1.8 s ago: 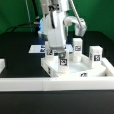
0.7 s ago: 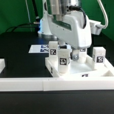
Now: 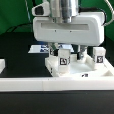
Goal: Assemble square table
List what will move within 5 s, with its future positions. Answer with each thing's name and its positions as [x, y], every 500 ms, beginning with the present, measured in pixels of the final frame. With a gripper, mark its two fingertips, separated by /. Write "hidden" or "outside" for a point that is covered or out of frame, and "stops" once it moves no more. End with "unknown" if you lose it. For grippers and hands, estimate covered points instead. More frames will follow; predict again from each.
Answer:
white table leg: [53, 53] [53, 53] [54, 53] [55, 53] [55, 53] stops
white table leg: [82, 51] [82, 51] [83, 51] [84, 51] [85, 51] stops
gripper: [57, 56]/[78, 58] [64, 56]/[72, 58] [66, 57]/[71, 60] [70, 58]/[69, 62] [71, 59]/[68, 62] [64, 55]/[73, 61] [60, 58]/[76, 62] [65, 59]/[71, 61] [68, 59]/[70, 62] [71, 61]/[66, 64] [69, 58]/[67, 65]

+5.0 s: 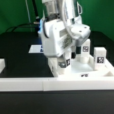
white square tabletop: [78, 69] [78, 69] [78, 69] [79, 69] [81, 69] [83, 69] [82, 69] stops
white table leg: [55, 53] [55, 53] [55, 53] [58, 52] [61, 52] [63, 52] [62, 53] stops
white table leg: [85, 51] [85, 51] [85, 51] [88, 51] [91, 51] [94, 51] [94, 53] stops
white table leg: [100, 60] [100, 60] [100, 60] [101, 61] [103, 63] [104, 64] [103, 64] [103, 64] [103, 64] [103, 64] [104, 64]
gripper: [69, 58]/[67, 65] [64, 58]/[73, 64] [62, 60]/[74, 64] [64, 61]/[70, 64] [68, 61]/[67, 65] [70, 62]/[66, 66] [72, 61]/[65, 68] [68, 60]/[74, 68] [60, 61]/[75, 67] [58, 62]/[78, 66] [63, 63]/[70, 65]

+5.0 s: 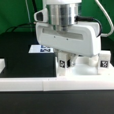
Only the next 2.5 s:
gripper: [63, 63]/[70, 65] [65, 63]/[68, 67] [67, 64]/[65, 67] [67, 63]/[63, 67] [75, 54]/[68, 61] [78, 43]/[72, 48]

